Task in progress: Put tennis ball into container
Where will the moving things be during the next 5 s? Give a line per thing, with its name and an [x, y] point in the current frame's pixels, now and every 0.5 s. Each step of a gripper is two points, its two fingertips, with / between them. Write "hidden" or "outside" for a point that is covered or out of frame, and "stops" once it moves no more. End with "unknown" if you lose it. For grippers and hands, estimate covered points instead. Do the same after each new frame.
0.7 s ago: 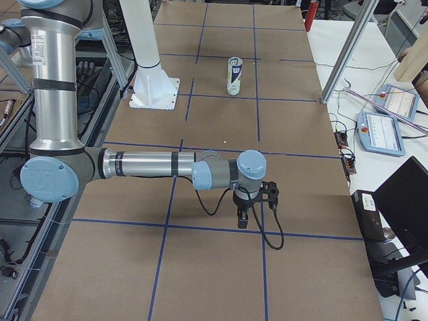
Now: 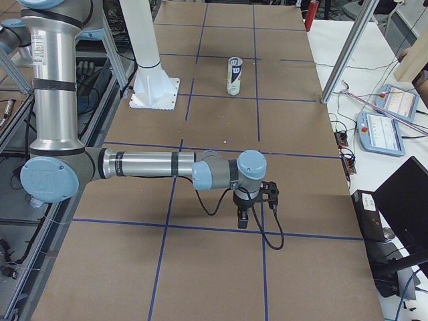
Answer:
left gripper: outside outside outside [241, 53]/[241, 48] [240, 59]/[239, 54] [238, 66]/[238, 60] [237, 70]/[237, 64] [236, 70]/[236, 65] [237, 64]/[237, 60] [241, 47]/[241, 42] [245, 29]/[245, 25]

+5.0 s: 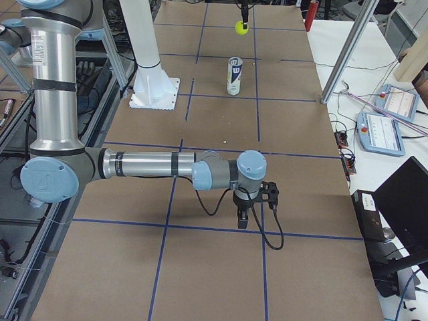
yellow tennis ball: [241, 27] [240, 37] [238, 46] [236, 54] [235, 60] [235, 66] stops
left gripper: [245, 29]/[245, 25] [244, 38]/[243, 34] [242, 47]/[242, 43] [241, 54]/[241, 49] [245, 44]/[244, 38] [248, 35]/[246, 29] outside outside outside outside outside

